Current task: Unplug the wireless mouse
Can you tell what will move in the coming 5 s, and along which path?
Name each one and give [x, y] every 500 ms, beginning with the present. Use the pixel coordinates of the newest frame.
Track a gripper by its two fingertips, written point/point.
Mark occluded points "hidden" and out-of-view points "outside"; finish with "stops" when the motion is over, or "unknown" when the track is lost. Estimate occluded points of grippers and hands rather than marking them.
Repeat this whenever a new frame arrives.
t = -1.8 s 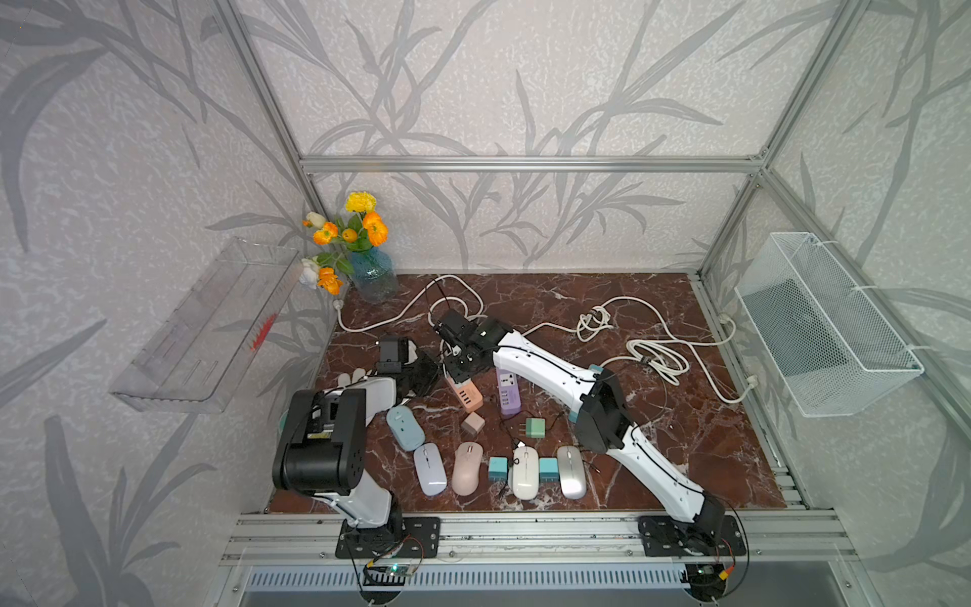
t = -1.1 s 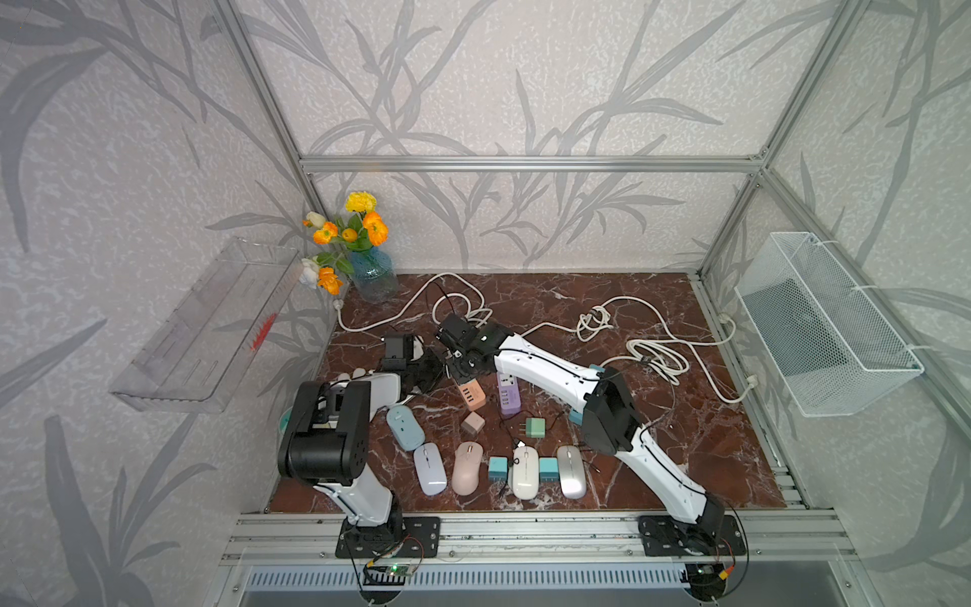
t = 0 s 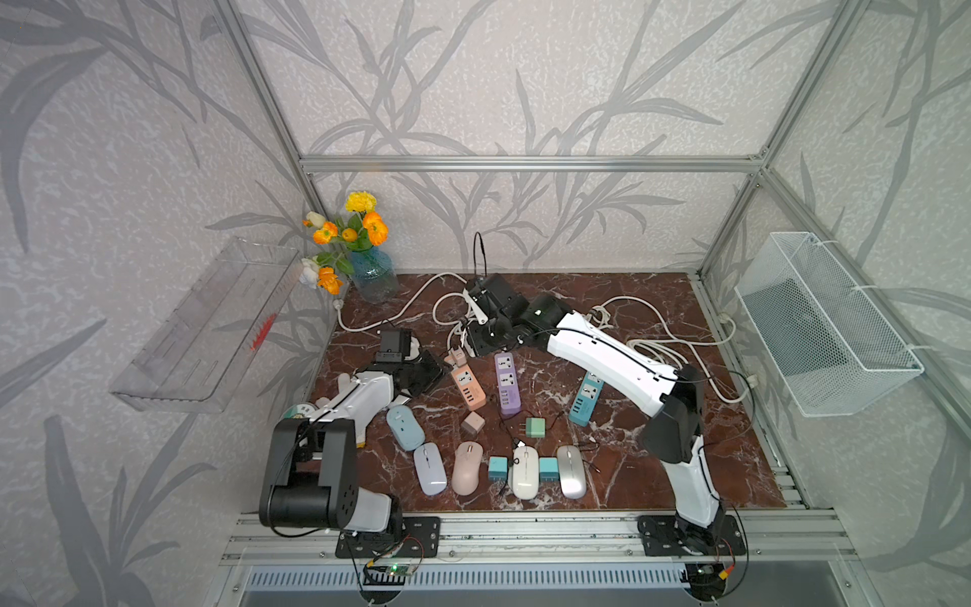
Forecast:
white charger block: [472, 343] [485, 343] [491, 347] [487, 353] [487, 355] [487, 354] [487, 354] [487, 363] [487, 375] hidden hidden
short white USB cable: [458, 334] [484, 329] [498, 330] [496, 336] [497, 336] [500, 332] [501, 331] [520, 319] [543, 303] hidden hidden
robot's left gripper: [443, 377]/[452, 368] [455, 346]/[485, 356] [465, 342]/[495, 371] [482, 346]/[499, 365] [484, 348]/[498, 362] [485, 348]/[498, 363] [485, 350]/[498, 364] [490, 349]/[503, 365] [481, 374]/[495, 387] [444, 408]/[462, 405] [434, 427]/[452, 422]
robot's right gripper: [470, 340]/[480, 336] [499, 338]/[507, 337] [493, 339]/[500, 339] [484, 353]/[490, 351] [484, 350]/[494, 348] [491, 335]/[498, 334] [487, 339]/[489, 338] [502, 336]/[504, 336] [537, 302]/[539, 303] [524, 349]/[526, 348] [515, 378]/[517, 377]

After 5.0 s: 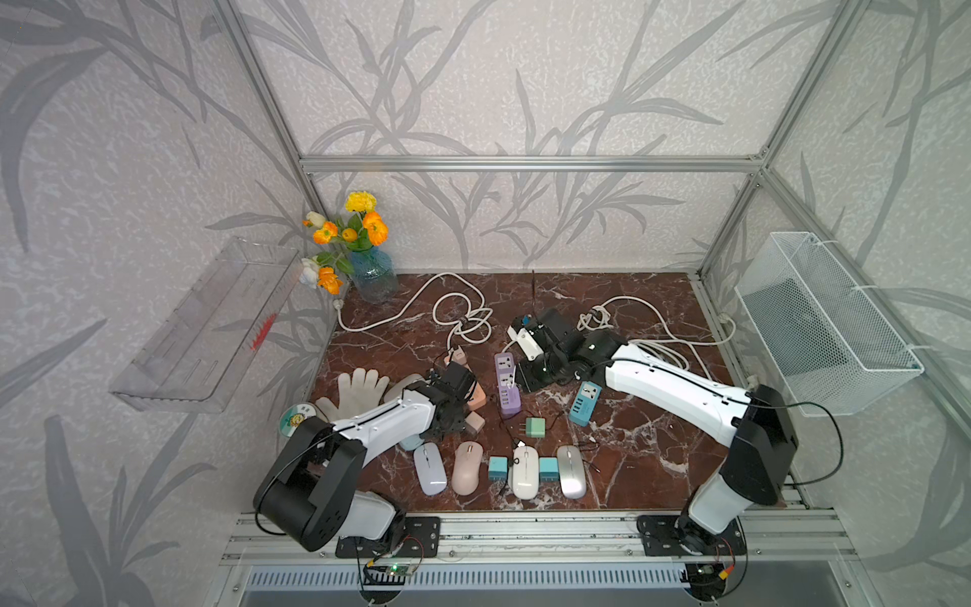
robot's left gripper: [434, 427]/[452, 422] [426, 419]/[459, 409] [405, 415]/[446, 400] [373, 438]/[412, 413] [390, 414]/[422, 395] [399, 399]/[421, 382] [386, 385]/[420, 369] [393, 394]/[429, 396] [390, 389]/[423, 397] [398, 381]/[427, 388] [396, 391]/[422, 398]
robot's right gripper: [515, 378]/[517, 377] [545, 385]/[547, 384] [547, 392]/[558, 389] [544, 370]/[556, 367] [500, 373]/[510, 368] [459, 366]/[470, 360] [472, 388]/[482, 380] [505, 384]/[515, 377] stops

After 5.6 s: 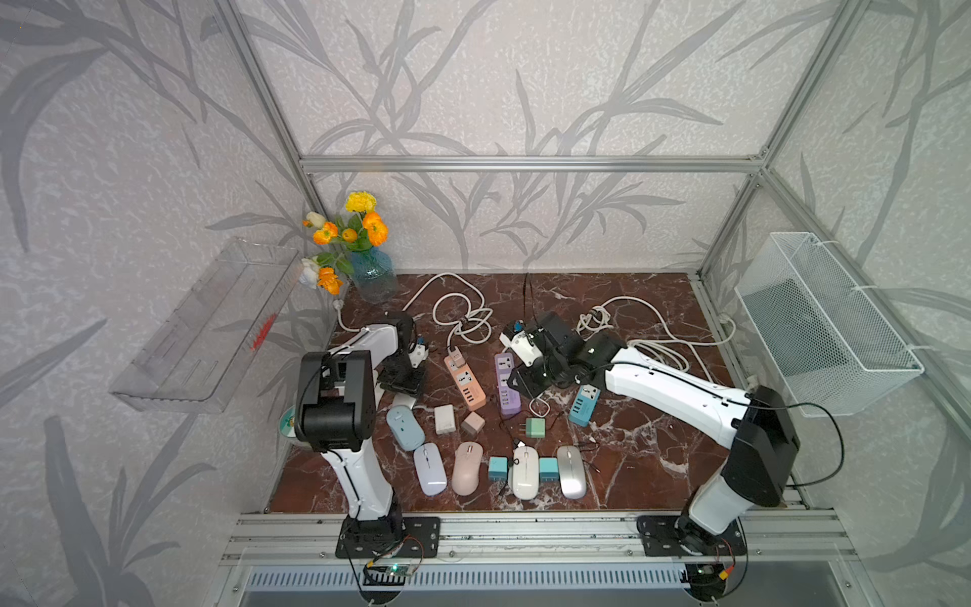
silver wireless mouse: [404, 399] [415, 388] [426, 377] [435, 369] [437, 368] [437, 367] [437, 367] [438, 366] [439, 365] [442, 362] [441, 380]
short black USB cable: [434, 355] [442, 351] [449, 346] [455, 343] [456, 343] [457, 343] [457, 343] [457, 342] [458, 341] [460, 337] [469, 328]
robot's left gripper: [402, 393]/[421, 398] [410, 364]/[430, 371] [425, 376]/[444, 383] [427, 373]/[445, 382] [428, 370]/[446, 381] [429, 371]/[447, 381] [430, 371]/[448, 382] [430, 373]/[448, 383] [432, 373]/[450, 383] [436, 370]/[453, 381] [438, 367]/[456, 378]
robot's right gripper: [508, 384]/[517, 378] [512, 375]/[522, 370] [490, 358]/[500, 358] [450, 351]/[458, 353] [440, 344]/[448, 347] [443, 346]/[445, 348] [444, 345]/[446, 346] [444, 344]/[446, 344] [446, 343]/[448, 343] [451, 340]/[452, 341] [454, 337]/[455, 338]

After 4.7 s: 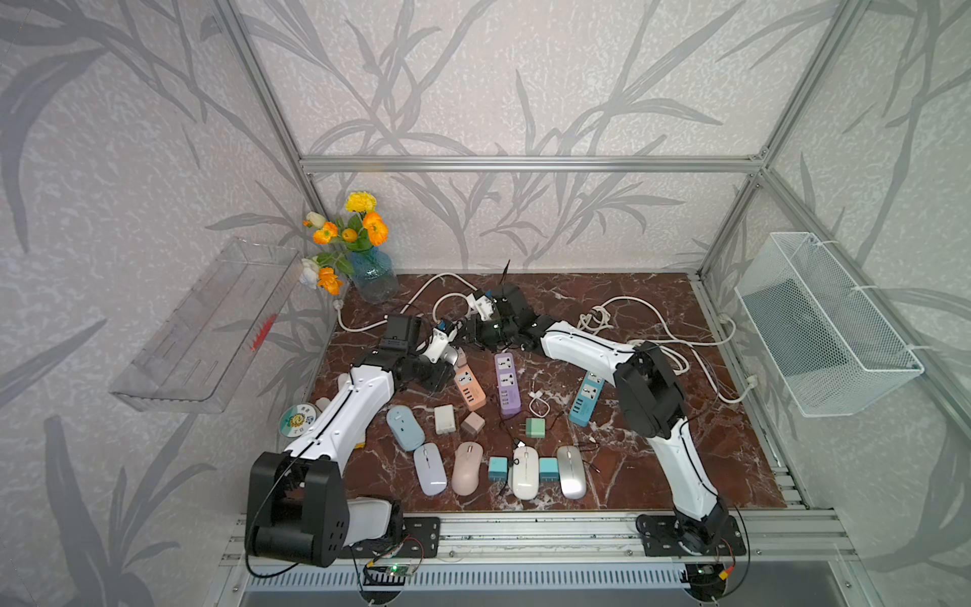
silver wireless mouse: [443, 361] [440, 393] [431, 403] stops
robot's left gripper: [436, 368]/[454, 378] [437, 382]/[454, 393] [426, 393]/[445, 401] [408, 394]/[436, 393] [413, 371]/[436, 363] [438, 352]/[440, 350] [443, 349]/[444, 348] [450, 351]/[451, 351] [458, 356]/[458, 355] [460, 357]/[461, 356] [447, 352]/[466, 339]
robot's right gripper: [451, 337]/[452, 338] [466, 318]/[467, 319] [468, 309]/[470, 310] [459, 335]/[460, 335] [455, 339]/[464, 335] [457, 349]/[470, 342] [458, 356]/[469, 349] [458, 356]/[467, 351] [460, 355]/[468, 350] [459, 348]/[468, 343] [473, 325]/[483, 322]

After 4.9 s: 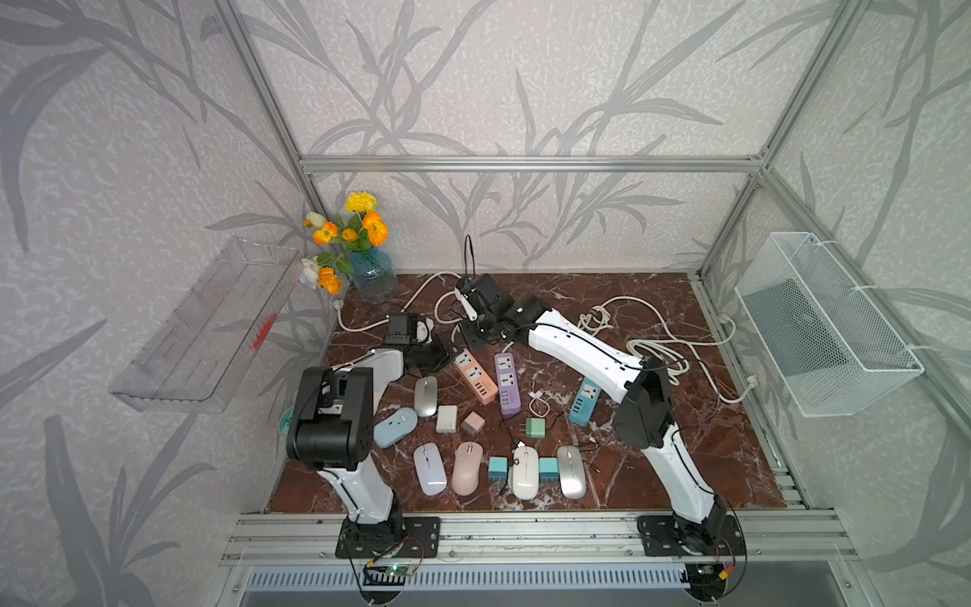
pink charger block: hidden hidden hidden [495, 337] [496, 336] [496, 337] [501, 343] [494, 361] hidden hidden hidden
short black USB cable: hidden hidden hidden [505, 319] [505, 317] [507, 314] [518, 313] [542, 311] [551, 357] [555, 372] [555, 375]
robot's left gripper: [455, 357]/[463, 349] [471, 329]/[499, 349] [480, 326]/[500, 347] [491, 329]/[503, 342] [493, 331]/[505, 344] [493, 332]/[505, 345] [495, 336]/[506, 350] [491, 368]/[501, 380] [454, 360]/[470, 362] [429, 359]/[445, 357] [418, 358]/[452, 352]
robot's right gripper: [465, 332]/[474, 328] [502, 305]/[511, 305] [493, 328]/[500, 329] [489, 332]/[496, 332] [490, 317]/[505, 318] [497, 314]/[502, 315] [507, 315]/[508, 315] [554, 292]/[555, 293] [548, 365]/[549, 365] [543, 372]/[565, 370] [583, 349]/[620, 349]

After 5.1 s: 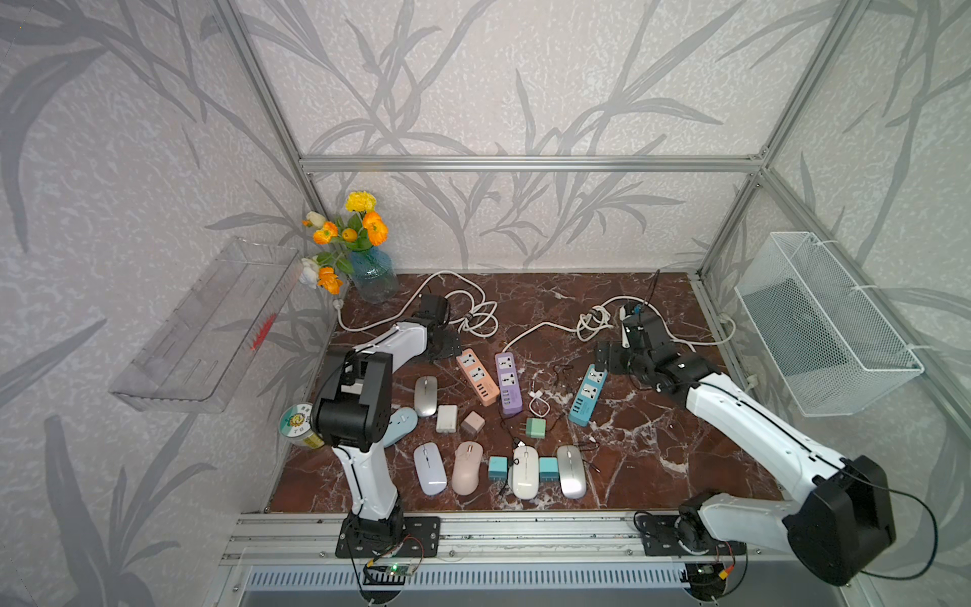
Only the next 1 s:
robot's left gripper: [418, 355]/[453, 348] [370, 361]/[412, 354] [377, 365]/[415, 359]
robot's right gripper: [597, 350]/[636, 351] [632, 374]/[672, 371] [623, 366]/[659, 361]

